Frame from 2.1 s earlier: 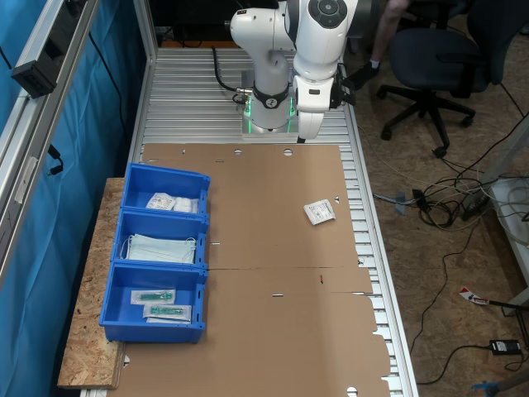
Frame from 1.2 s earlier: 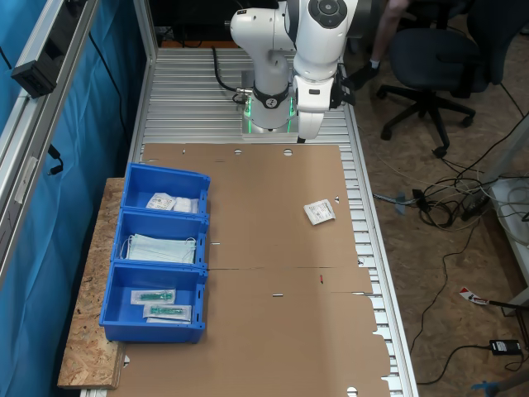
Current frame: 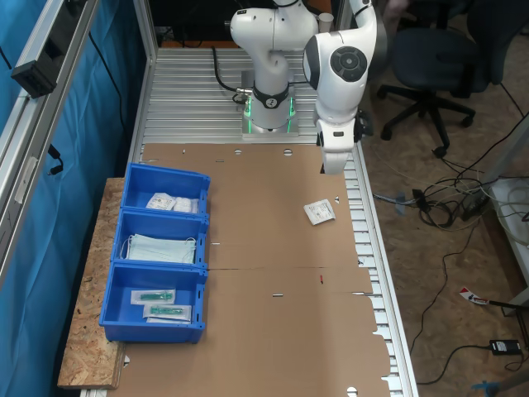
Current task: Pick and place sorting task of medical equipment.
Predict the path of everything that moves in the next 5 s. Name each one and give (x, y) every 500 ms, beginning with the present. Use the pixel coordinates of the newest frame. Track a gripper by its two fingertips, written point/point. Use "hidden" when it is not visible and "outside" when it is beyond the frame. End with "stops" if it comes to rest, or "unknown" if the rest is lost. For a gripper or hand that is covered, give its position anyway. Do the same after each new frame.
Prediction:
white robot gripper: (323, 172)/(321, 150) (327, 187)/(324, 165) (323, 201)/(321, 180) (324, 209)/(322, 188) (326, 211)/(324, 192) (326, 211)/(323, 191) (324, 213)/(321, 193) (318, 215)/(316, 196) (317, 220)/(315, 201) (322, 222)/(319, 203) (321, 222)/(318, 203)

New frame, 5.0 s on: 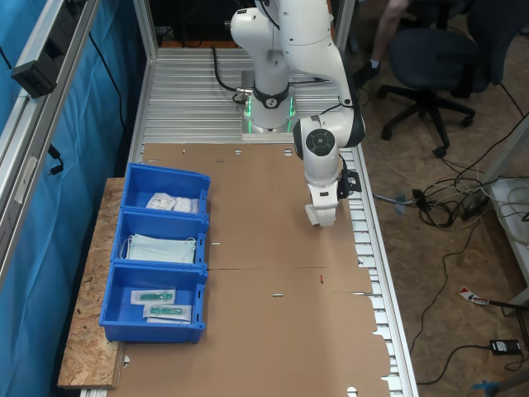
small white medical packet: (320, 213) (320, 213) (320, 213) (320, 213) (320, 213) (320, 213) (321, 212) (320, 208) (318, 205) (310, 199) (273, 182)
white robot gripper: (321, 222)/(318, 203) (319, 222)/(316, 203) (317, 223)/(315, 204) (318, 223)/(316, 204) (320, 222)/(317, 203) (320, 220)/(318, 206) (319, 214)/(318, 211) (318, 210)/(317, 206) (317, 205)/(316, 202) (309, 199)/(308, 195) (270, 183)/(270, 180)

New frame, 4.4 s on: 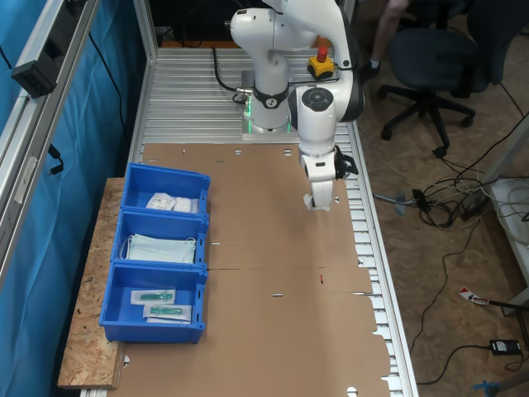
small white medical packet: (317, 202) (280, 186) (243, 169) (207, 155) (192, 160) (182, 163) (178, 164) (175, 165) (171, 165) stops
white robot gripper: (317, 202)/(316, 198) (278, 186)/(278, 183) (239, 170)/(240, 168) (202, 156)/(204, 154) (186, 161)/(188, 159) (176, 164)/(179, 161) (172, 164)/(174, 161) (169, 165)/(172, 163) (165, 165)/(168, 162) stops

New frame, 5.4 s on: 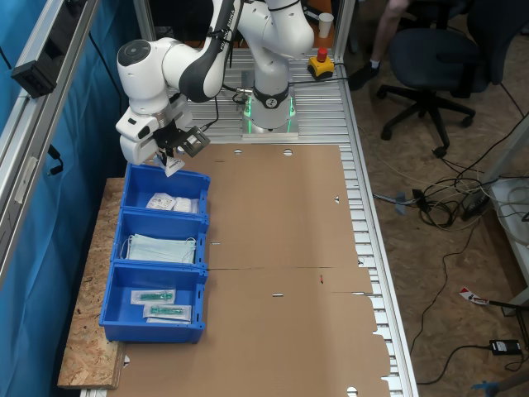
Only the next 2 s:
small white medical packet: (170, 165) (190, 203) stops
white robot gripper: (164, 165)/(167, 162) (160, 171)/(179, 157) (190, 172)/(205, 156) (220, 174)/(231, 155) (238, 175)/(246, 154)

